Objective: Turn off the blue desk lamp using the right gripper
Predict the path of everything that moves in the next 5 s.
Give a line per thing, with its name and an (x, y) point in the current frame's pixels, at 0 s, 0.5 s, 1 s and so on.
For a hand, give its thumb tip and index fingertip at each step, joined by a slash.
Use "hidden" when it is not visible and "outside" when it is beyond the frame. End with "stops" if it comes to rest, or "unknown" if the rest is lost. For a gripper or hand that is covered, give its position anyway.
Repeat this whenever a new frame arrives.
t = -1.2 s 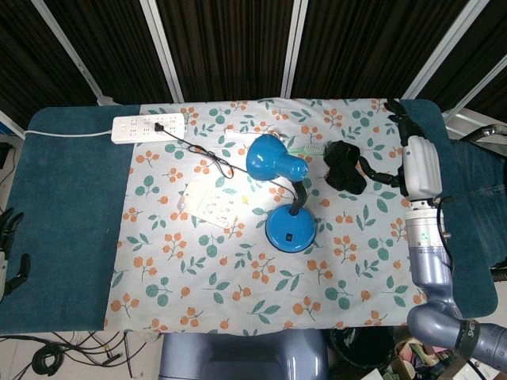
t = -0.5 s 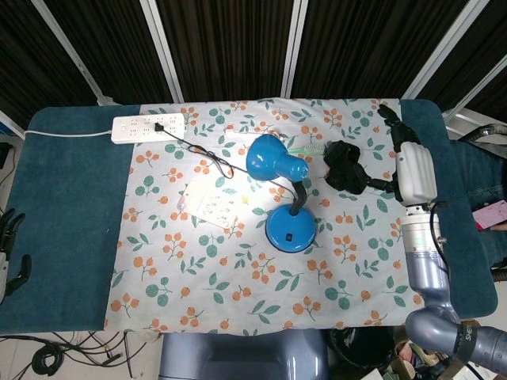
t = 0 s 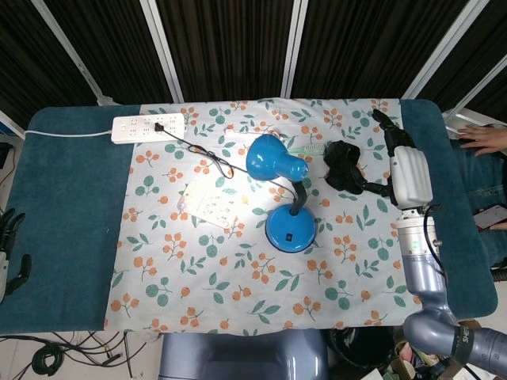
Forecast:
right robot hand: (353, 174)/(373, 112) (362, 199)/(367, 153) (361, 231)/(355, 196) (340, 253)/(331, 221) (313, 261)/(301, 231) (301, 263)/(287, 236) (301, 264)/(287, 235) (302, 264)/(288, 235) (302, 263)/(287, 234) stops
human hand on the left: (475, 154)/(460, 146) (465, 157)/(453, 149) (464, 157)/(452, 150) (464, 156)/(453, 148) (467, 153)/(455, 144) stops
human hand on the right: (489, 228)/(479, 222) (486, 226)/(478, 220) (481, 225)/(476, 216) (476, 221)/(473, 208) (475, 216)/(471, 202) (480, 217)/(475, 200) (475, 216)/(471, 201) stops

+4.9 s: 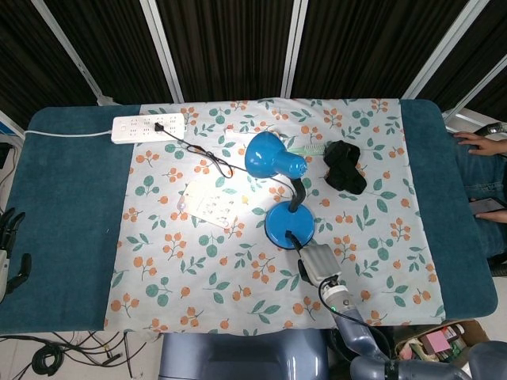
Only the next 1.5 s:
right robot hand: (300, 260)/(287, 233) (302, 257)/(287, 233) (306, 245)/(298, 212) (369, 231)/(373, 186)

